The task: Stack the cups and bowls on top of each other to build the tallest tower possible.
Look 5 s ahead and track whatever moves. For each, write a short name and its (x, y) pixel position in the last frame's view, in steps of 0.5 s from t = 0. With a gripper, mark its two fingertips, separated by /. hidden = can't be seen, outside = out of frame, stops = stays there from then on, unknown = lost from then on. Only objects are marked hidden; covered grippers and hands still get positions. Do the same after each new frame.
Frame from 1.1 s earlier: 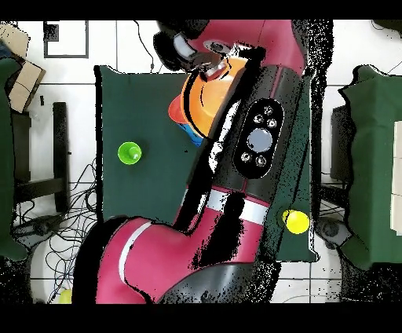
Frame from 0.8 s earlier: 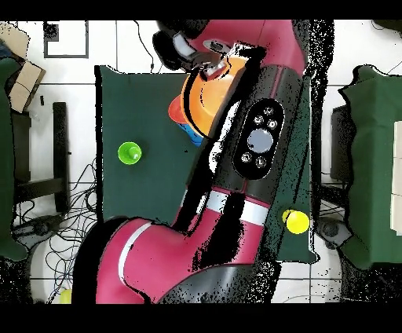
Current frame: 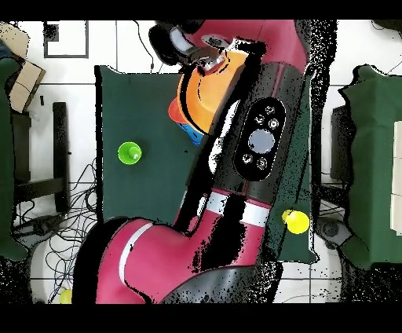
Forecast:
orange bowl: (219, 93) (218, 92) (216, 91) (216, 95) (217, 96) (216, 97) (213, 100) (209, 101) (210, 97) (209, 96) (205, 97)
gripper: (206, 66)/(206, 66) (205, 66)/(205, 66) (202, 64)/(202, 64) (205, 68)/(205, 68) (206, 68)/(206, 68) (206, 70)/(206, 70) (199, 76)/(199, 76) (194, 79)/(194, 79) (193, 77)/(193, 77) (193, 76)/(193, 76) (196, 72)/(196, 72)

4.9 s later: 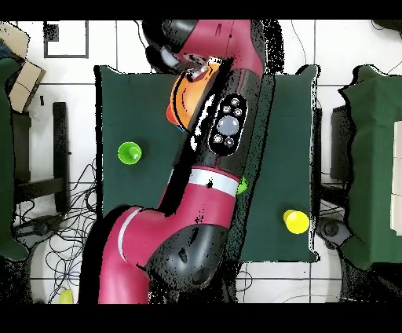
orange bowl: (205, 98) (203, 89) (192, 85) (191, 85) (190, 89) (191, 86) (194, 85) (199, 87) (200, 89) (201, 92) (202, 92)
gripper: (195, 73)/(195, 73) (192, 65)/(192, 65) (179, 58)/(179, 58) (175, 62)/(175, 62) (176, 67)/(176, 67) (177, 64)/(177, 64) (181, 62)/(181, 62) (187, 64)/(187, 64) (191, 64)/(191, 64) (193, 63)/(193, 63) (194, 64)/(194, 64)

